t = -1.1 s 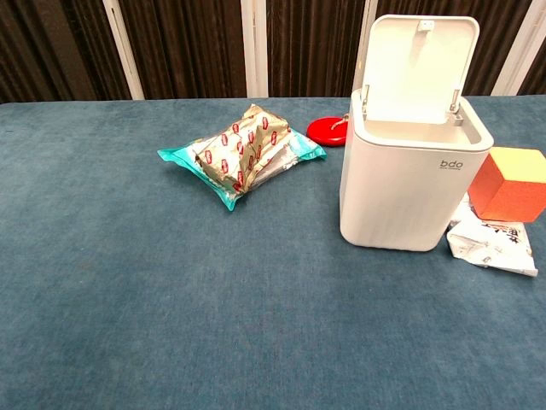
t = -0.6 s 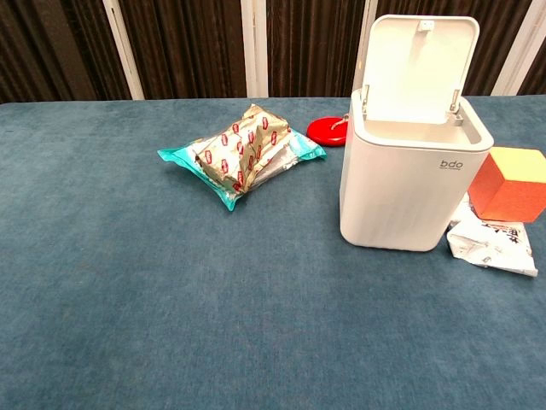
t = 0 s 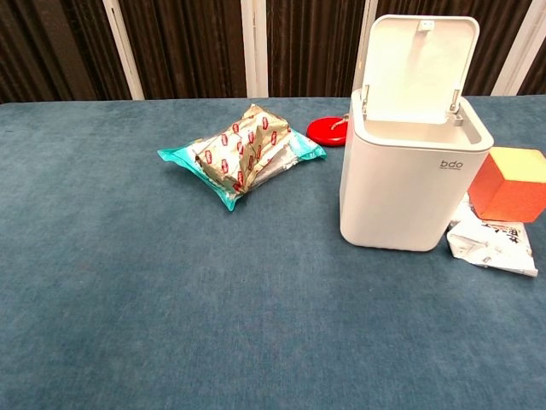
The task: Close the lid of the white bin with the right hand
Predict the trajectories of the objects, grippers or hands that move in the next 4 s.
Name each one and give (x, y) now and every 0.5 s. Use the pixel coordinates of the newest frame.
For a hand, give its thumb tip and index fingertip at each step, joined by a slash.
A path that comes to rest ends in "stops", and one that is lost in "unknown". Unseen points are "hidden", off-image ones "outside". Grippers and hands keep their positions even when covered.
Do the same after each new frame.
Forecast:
white bin lid: (418, 70) (418, 70) (418, 70) (420, 71) (421, 78) (419, 99) (417, 117) stops
right robot hand: outside outside (505, 17)/(479, 5) (479, 38)/(444, 26) (481, 59)/(436, 50) (474, 119)/(420, 97) (470, 159)/(415, 132) (467, 158)/(415, 131) outside

